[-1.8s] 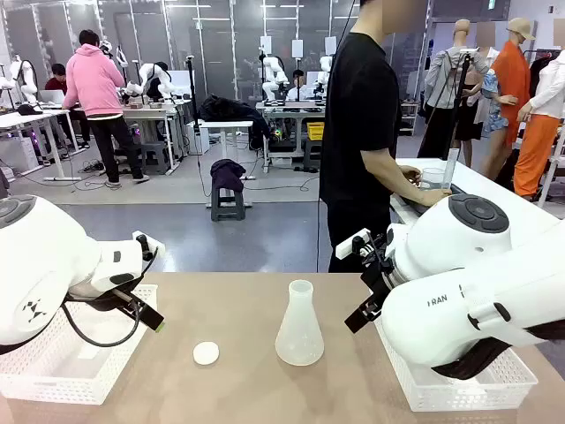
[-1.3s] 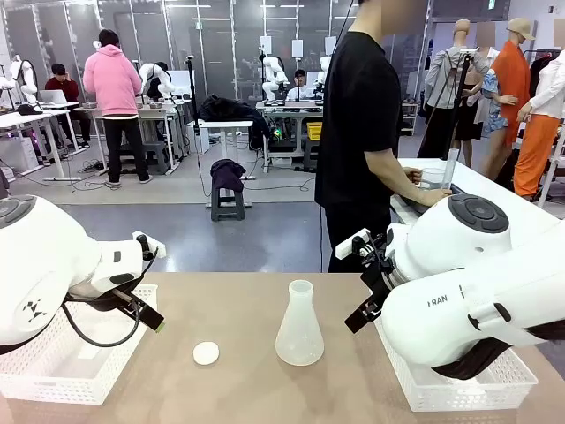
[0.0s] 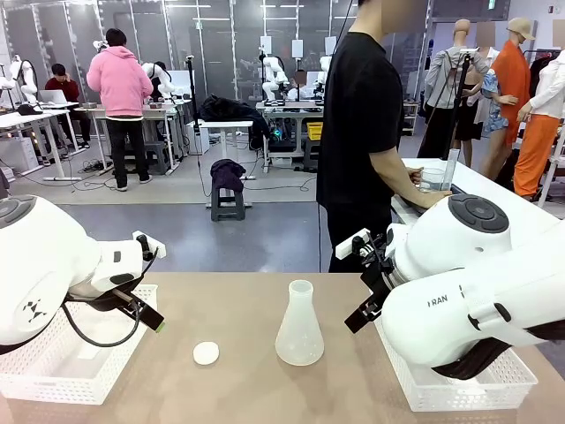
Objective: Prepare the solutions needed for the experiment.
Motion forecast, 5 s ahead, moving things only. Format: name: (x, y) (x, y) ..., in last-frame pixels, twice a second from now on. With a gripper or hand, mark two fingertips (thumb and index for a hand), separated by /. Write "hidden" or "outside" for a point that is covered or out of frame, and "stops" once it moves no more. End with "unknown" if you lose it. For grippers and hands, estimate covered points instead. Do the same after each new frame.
clear graduated cylinder: (448, 177) (448, 177) (448, 177) (448, 177) (441, 175) (402, 176) (323, 186) (260, 196) (240, 208) (225, 220) (216, 229)
clear plastic measuring beaker: (432, 183) (432, 183) (432, 183) (432, 183) (432, 182) (420, 181) (378, 184) (333, 197) (315, 217) (304, 231) (298, 238)
hand on the left: (448, 191)/(453, 197) (448, 191)/(453, 197) (448, 191)/(453, 197) (448, 191)/(452, 197) (442, 188)/(445, 194) (406, 188)/(408, 196) (328, 196)/(328, 207) (268, 202)/(264, 217) (249, 211)/(242, 231) (235, 222)/(228, 243) (226, 232)/(221, 253)
hand on the right: (422, 170)/(421, 179) (422, 170)/(421, 179) (422, 170)/(421, 179) (422, 170)/(421, 179) (421, 169)/(420, 178) (409, 167)/(409, 175) (372, 168)/(375, 175) (334, 179)/(341, 185) (322, 197)/(329, 205) (315, 208)/(323, 217) (307, 212)/(316, 220)
robot's left gripper: (160, 329)/(131, 309) (160, 329)/(131, 309) (156, 321)/(125, 305) (136, 280)/(101, 286) (112, 219)/(94, 249) (100, 194)/(106, 238) (124, 224)/(127, 269) stops
robot's right gripper: (382, 305)/(351, 327) (382, 305)/(351, 327) (390, 298)/(358, 318) (417, 270)/(380, 266) (437, 233)/(420, 198) (417, 255)/(409, 214) (413, 266)/(402, 226) (417, 269)/(406, 228) (450, 277)/(432, 256) (447, 257)/(444, 265) (429, 255)/(430, 275)

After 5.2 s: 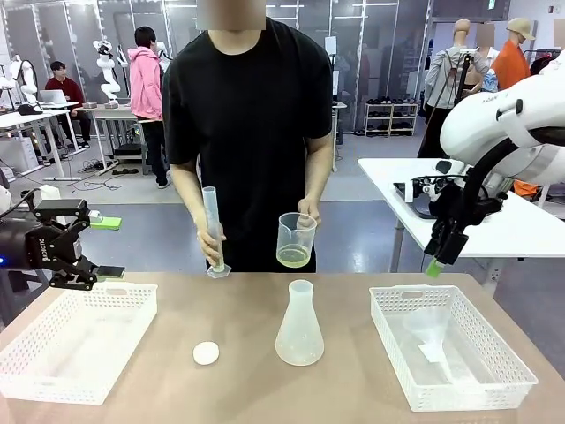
translucent plastic funnel: (429, 334) (429, 334) (429, 334) (429, 334) (429, 334) (430, 334) (432, 334) (435, 334) (435, 329) (440, 277) (453, 222)
clear graduated cylinder: (214, 232) (218, 235) (222, 237) (237, 237) (238, 239) (234, 241) (233, 243) stops
clear plastic measuring beaker: (296, 240) (302, 240) (308, 239) (318, 243) (321, 247) (315, 249) (312, 250) stops
hand on the left: (222, 235)/(219, 257) (227, 237)/(224, 258) (231, 239)/(228, 259) (245, 233)/(242, 260) (247, 233)/(244, 262) (243, 234)/(239, 263) (243, 236)/(239, 265) stops
hand on the right: (303, 213)/(312, 221) (308, 213)/(316, 220) (313, 212)/(321, 219) (325, 215)/(334, 221) (332, 218)/(339, 226) (329, 219)/(337, 227) (326, 220)/(334, 227) stops
robot's right gripper: (429, 255)/(431, 274) (428, 255)/(433, 276) (420, 275)/(437, 298) (422, 295)/(441, 315) (425, 307)/(447, 322) (429, 317)/(446, 326) (438, 323)/(443, 326) (442, 324)/(443, 324) (443, 318)/(443, 318) (447, 261)/(447, 261) (457, 214)/(457, 215)

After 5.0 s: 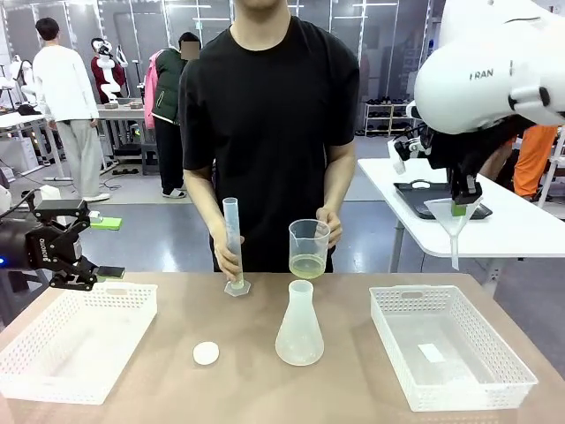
translucent plastic funnel: (453, 222) (451, 220) (439, 213) (370, 184) (307, 174) (287, 174) (286, 173) (285, 173) (289, 188) (298, 213) (298, 236)
robot's right gripper: (457, 214)/(457, 215) (456, 214)/(456, 215) (454, 212)/(454, 213) (365, 172)/(365, 173) (298, 165)/(299, 167) (303, 171)/(304, 173) (301, 170)/(302, 172) (301, 170)/(302, 172) (307, 189)/(308, 191) (314, 215)/(315, 217) (312, 237)/(313, 239)

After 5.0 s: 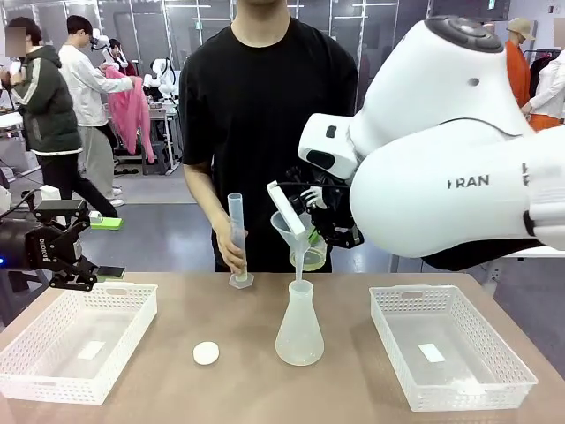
translucent plastic funnel: (298, 236) (299, 254) (300, 268) (301, 275) stops
clear plastic measuring beaker: (309, 241) (310, 241) (310, 242) hidden hidden hidden hidden (342, 227) (340, 229) stops
hand on the left: (246, 233)/(245, 261) (247, 234)/(245, 262) (247, 236)/(245, 264) (243, 237)/(241, 265) (235, 238)/(235, 264) (230, 230)/(233, 254) (239, 233)/(235, 255) (243, 230)/(232, 250) (244, 228)/(230, 247) (245, 225)/(229, 243) (245, 221)/(228, 238)
hand on the right: (323, 213)/(332, 221) outside outside outside outside outside outside (338, 193)/(349, 201) (329, 198)/(341, 204) (321, 202)/(334, 205) (314, 204)/(326, 205)
robot's right gripper: (312, 237)/(313, 239) (312, 254)/(313, 256) (309, 264)/(314, 275) (308, 262)/(317, 280) (308, 262)/(317, 280) (308, 262)/(317, 280) (315, 242)/(324, 261) (408, 221)/(415, 240) (451, 249)/(457, 267) (456, 250)/(461, 268) (469, 304)/(461, 314)

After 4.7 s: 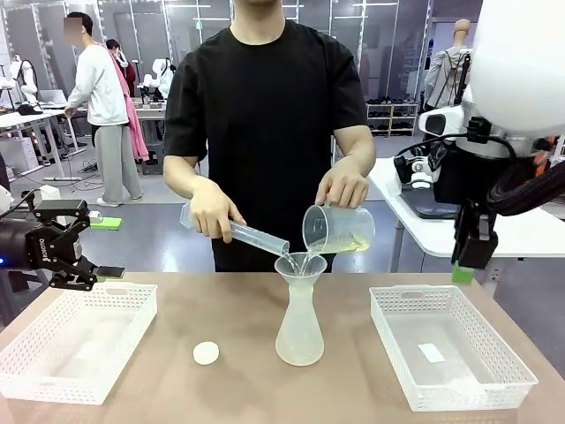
clear graduated cylinder: (235, 232) (235, 227) (238, 221) (240, 220) (244, 226) (235, 227) (221, 230) (215, 232) (227, 230) (263, 223) (299, 216)
clear plastic measuring beaker: (338, 230) (337, 230) (334, 229) (332, 229) (335, 220) (331, 224) (318, 231) (312, 234) (326, 237) (369, 239) (411, 242)
hand on the left: (245, 223)/(229, 241) (246, 220)/(228, 235) (250, 216)/(230, 229) (252, 214)/(232, 228) (247, 217)/(238, 238) (239, 224)/(239, 248) (225, 230)/(225, 252) (219, 230)/(219, 254) (230, 227)/(232, 251) (265, 221)/(268, 243) (300, 215)/(305, 235)
hand on the right: (319, 202)/(332, 204) (310, 205)/(322, 206) (300, 209)/(311, 207) (298, 209)/(310, 207) (327, 189)/(339, 195) (337, 192)/(347, 200) (320, 201)/(330, 208) (313, 204)/(323, 210) (324, 207)/(336, 213) (361, 211)/(374, 216) (397, 215)/(412, 218)
robot's right gripper: (459, 266)/(461, 283) (462, 321)/(449, 322) (445, 320)/(430, 318) (437, 320)/(422, 315) (401, 265)/(392, 243) (374, 249)/(369, 225) (375, 257)/(369, 216) (378, 259)/(371, 212) (378, 259)/(371, 212) (370, 256)/(357, 215) (356, 247)/(330, 224)

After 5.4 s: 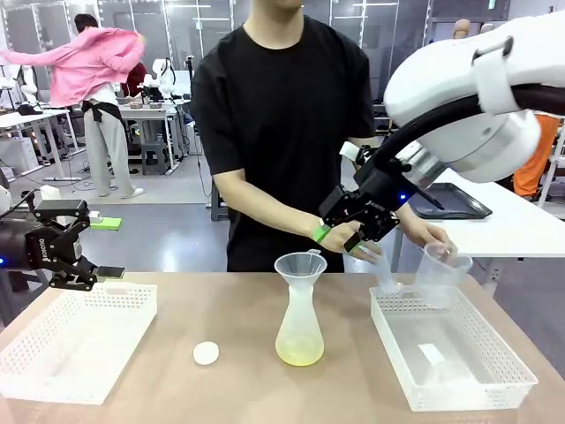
translucent plastic funnel: (300, 276) (300, 276) (300, 276) (300, 276) (301, 275) (301, 274) (299, 272) (299, 264) (302, 242) (308, 215) (314, 203)
clear graduated cylinder: (378, 248) (397, 283) stops
clear plastic measuring beaker: (441, 275) (445, 309) stops
hand on the left: (374, 246)/(378, 261) (402, 281)/(398, 298) (362, 263)/(357, 275) (235, 256)/(230, 266) (199, 272)/(191, 284) (206, 273)/(200, 285) (210, 273)/(204, 285) (215, 273)/(208, 285) (215, 265)/(210, 277) (244, 260)/(237, 278) (285, 269)/(272, 294)
hand on the right: (429, 243)/(448, 250) (440, 272)/(453, 279) (426, 245)/(446, 254) outside (328, 262)/(335, 272) (329, 262)/(335, 272) (332, 264)/(338, 273) (336, 266)/(343, 274) stops
robot's right gripper: (344, 249)/(315, 238) (335, 260)/(305, 251) (337, 265)/(307, 259) (334, 271)/(308, 266) (328, 271)/(316, 269) (320, 270)/(320, 270) (319, 269)/(317, 268) (316, 261)/(315, 260) (322, 238)/(321, 238) (327, 209)/(326, 208) (361, 198)/(359, 197)

